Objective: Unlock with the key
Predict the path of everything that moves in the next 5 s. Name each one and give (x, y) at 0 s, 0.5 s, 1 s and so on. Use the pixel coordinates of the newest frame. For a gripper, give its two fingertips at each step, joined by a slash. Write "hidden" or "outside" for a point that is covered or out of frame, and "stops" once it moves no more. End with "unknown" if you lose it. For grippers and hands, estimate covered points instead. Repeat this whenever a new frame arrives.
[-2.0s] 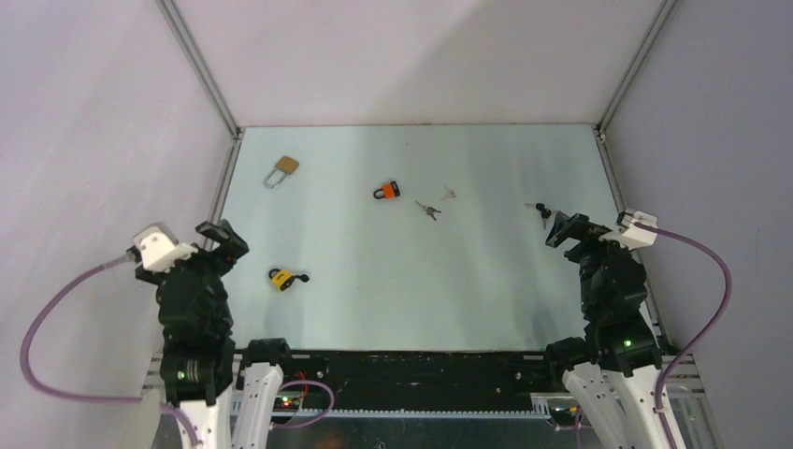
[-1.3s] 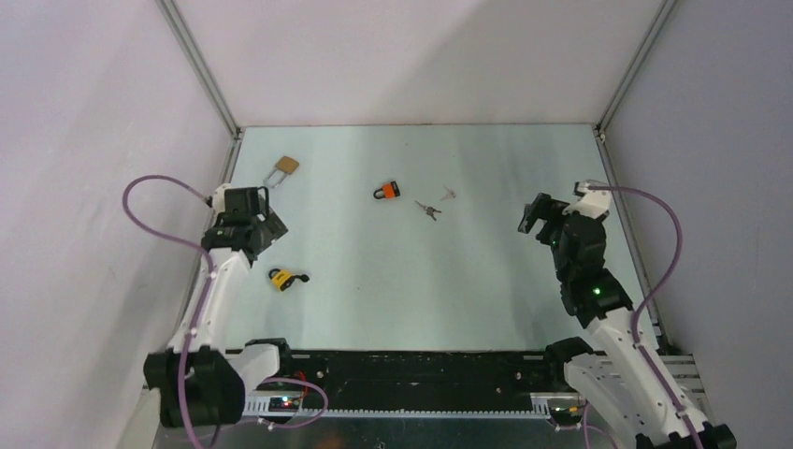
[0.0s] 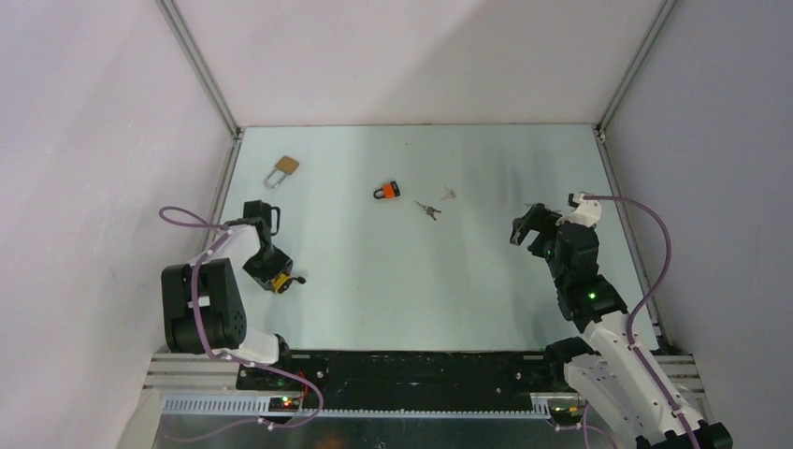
yellow padlock: (281, 282) (306, 268) (351, 246) (363, 249) stops
silver keys on a ring: (429, 210) (429, 210) (429, 210) (429, 210) (429, 210) (429, 210) (429, 210) (425, 227) (422, 247) (409, 239) (402, 239)
robot's left gripper: (274, 288)/(285, 277) (301, 269)/(313, 260) (345, 248)/(358, 242) (354, 252)/(371, 244) (329, 230)/(359, 216) (271, 209)/(308, 199) (274, 215)/(311, 207) (279, 214)/(316, 207) (298, 211)/(333, 207) (341, 213)/(370, 212) (359, 211)/(383, 211)
robot's right gripper: (517, 220)/(551, 230) (511, 217)/(544, 226) (495, 223)/(526, 228) (482, 218)/(513, 223) (462, 214)/(487, 214) (423, 210)/(445, 205) (414, 206)/(428, 202) (424, 211)/(424, 211) (419, 242)/(419, 242) (405, 230)/(405, 230) (396, 232)/(396, 232)

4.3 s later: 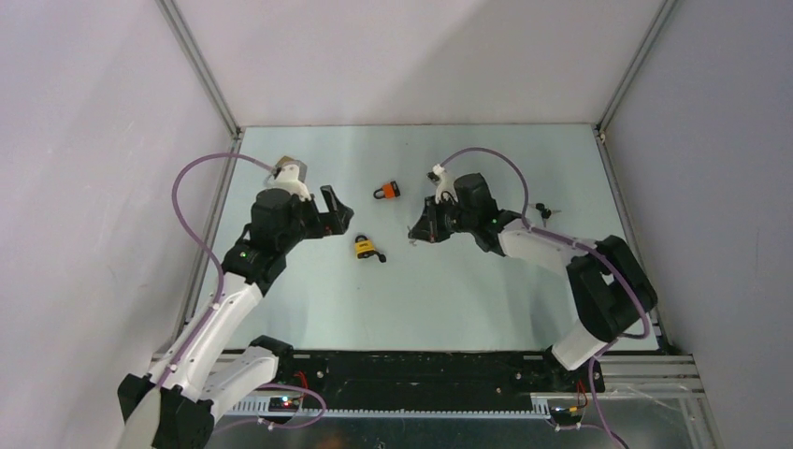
silver keys on a ring: (413, 238) (405, 239) (399, 239) (396, 240) (397, 233) (399, 231) (400, 232) (397, 227) (393, 217) (395, 210) (401, 210)
robot's left gripper: (319, 213)/(351, 211) (355, 211)/(381, 212) (363, 213)/(385, 211) (370, 210)/(388, 216) (388, 210)/(398, 219) (396, 207)/(400, 214) (402, 211)/(402, 211) (397, 205)/(397, 205) (391, 197)/(391, 197) (391, 189)/(391, 189) (401, 188)/(401, 188)
robot's right gripper: (410, 234)/(410, 234) (400, 229)/(400, 229) (394, 235)/(394, 235) (391, 234)/(391, 234) (394, 224)/(394, 224) (394, 224)/(394, 224) (394, 224)/(394, 224) (397, 233)/(399, 211) (428, 200)/(427, 180) (419, 199)/(412, 183) (408, 198)/(405, 193)

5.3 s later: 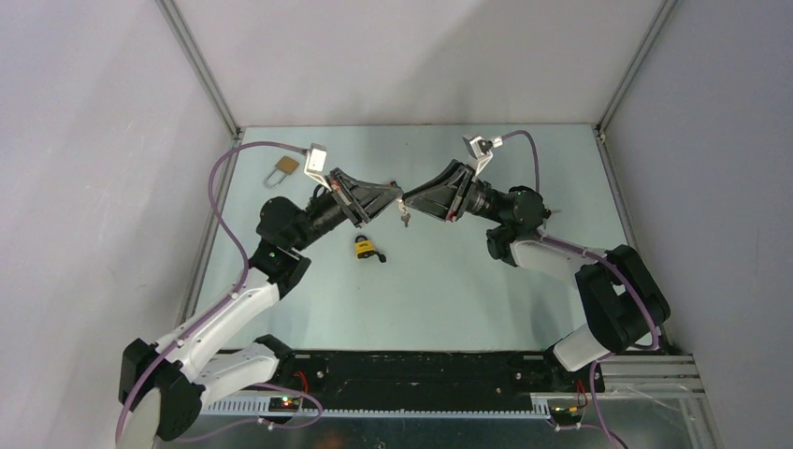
silver keys on a ring: (404, 211) (402, 208) (400, 208) (398, 212) (405, 217) (419, 233) (426, 242) (427, 243) stops
robot's left gripper: (401, 188)/(401, 188) (400, 185)/(400, 185) (399, 185)/(399, 185) (363, 180)/(384, 186) (313, 206)/(348, 195) (336, 238)/(369, 228) (344, 249)/(371, 242) (354, 248)/(368, 244) (356, 252)/(370, 247) stops
robot's right gripper: (404, 199)/(403, 195) (401, 201)/(400, 200) (398, 201)/(398, 201) (396, 204)/(396, 204) (403, 209)/(403, 209) (419, 228)/(419, 228) (426, 236)/(426, 236) (428, 237)/(428, 237) (425, 240)/(425, 240) stops

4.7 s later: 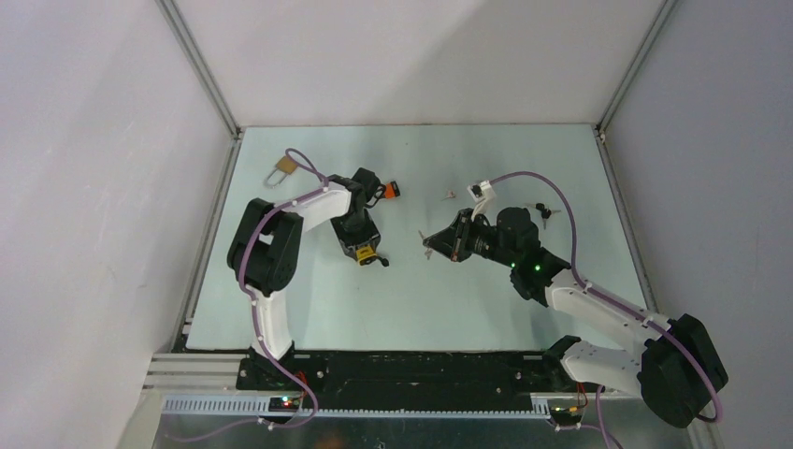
yellow padlock: (365, 252) (368, 251) (373, 240) (379, 229) (383, 222) (384, 220) (385, 218) (385, 215) stops
silver keys on a ring: (426, 246) (420, 249) (411, 250) (403, 250) (398, 250) (398, 248) (398, 245) (398, 241) (399, 237) stops
robot's left gripper: (357, 258)/(372, 251) (361, 257)/(375, 250) (371, 231)/(384, 220) (380, 229)/(392, 218) (381, 228)/(393, 217) (382, 226)/(394, 215) (383, 224)/(395, 212) (383, 219)/(395, 208) (383, 218)/(395, 207) stops
robot's right gripper: (425, 241)/(425, 241) (419, 244)/(419, 244) (407, 252)/(407, 252) (396, 249)/(396, 249) (396, 244)/(396, 244) (396, 240)/(396, 240) (396, 238)/(396, 238) (396, 233)/(396, 233) (397, 230)/(397, 230) (399, 229)/(399, 229) (399, 223)/(399, 223)

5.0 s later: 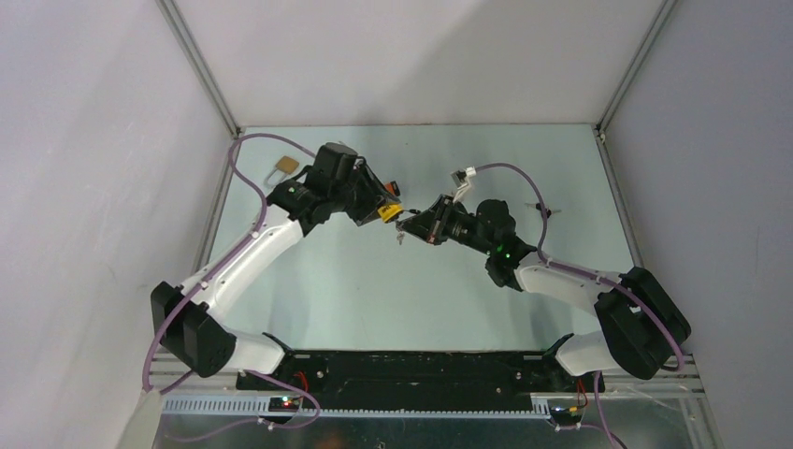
yellow padlock: (389, 210) (388, 201) (391, 201) (394, 195) (397, 184) (394, 196) (391, 200) (388, 200) (390, 199) stops
silver keys on a ring: (400, 232) (398, 222) (399, 219) (400, 215) (402, 209) (398, 221) (391, 224) (390, 222) (394, 222) (397, 222) (402, 218)
robot's left gripper: (385, 212)/(398, 201) (385, 204)/(397, 194) (386, 204)/(399, 195) (389, 196)/(402, 188) (397, 180)/(408, 177) (391, 193)/(403, 188) (389, 200)/(401, 193) (382, 203)/(395, 195) (385, 204)/(398, 197) (387, 199)/(399, 191) (390, 199)/(402, 191)
robot's right gripper: (399, 222)/(399, 222) (398, 214)/(398, 214) (398, 211)/(398, 211) (400, 205)/(400, 205) (404, 194)/(404, 194) (411, 204)/(421, 196) (397, 216)/(414, 199) (390, 221)/(409, 204) (385, 213)/(404, 198) (388, 206)/(399, 199) (390, 200)/(398, 195)

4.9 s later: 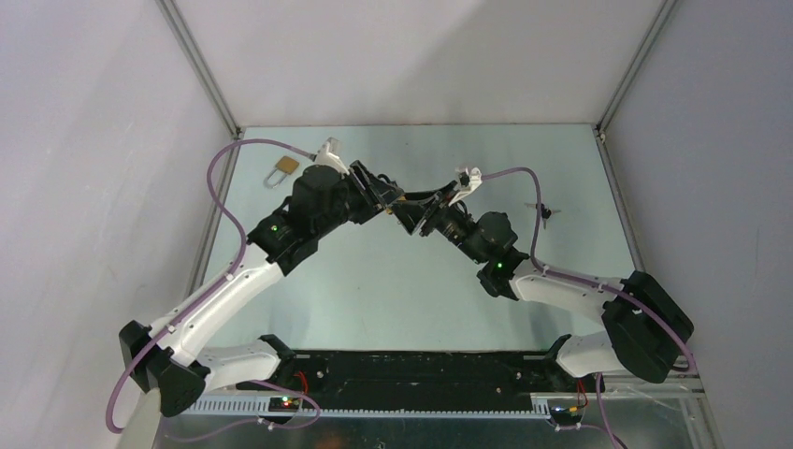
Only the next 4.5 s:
yellow padlock: (393, 196) (403, 192) (405, 193) (403, 201) (401, 213) (399, 224) (407, 225) (408, 227) (410, 229) (456, 221)
silver keys on a ring: (400, 220) (411, 213) (414, 218) (413, 227) (413, 235) (414, 242) (421, 248) (423, 246) (425, 247) (463, 243)
robot's left gripper: (390, 199)/(402, 191) (374, 196)/(397, 186) (372, 187)/(393, 180) (391, 179)/(401, 176) (388, 191)/(391, 189) (364, 212)/(381, 204) (358, 203)/(383, 192) (385, 217)/(410, 209) (378, 224)/(402, 216) (320, 197)/(352, 186)
robot's right gripper: (390, 200)/(400, 193) (402, 192)/(407, 190) (408, 194)/(410, 191) (404, 199)/(405, 196) (400, 211)/(403, 207) (399, 231)/(405, 223) (408, 234)/(414, 226) (406, 234)/(412, 225) (408, 234)/(414, 226) (452, 221)/(459, 218)

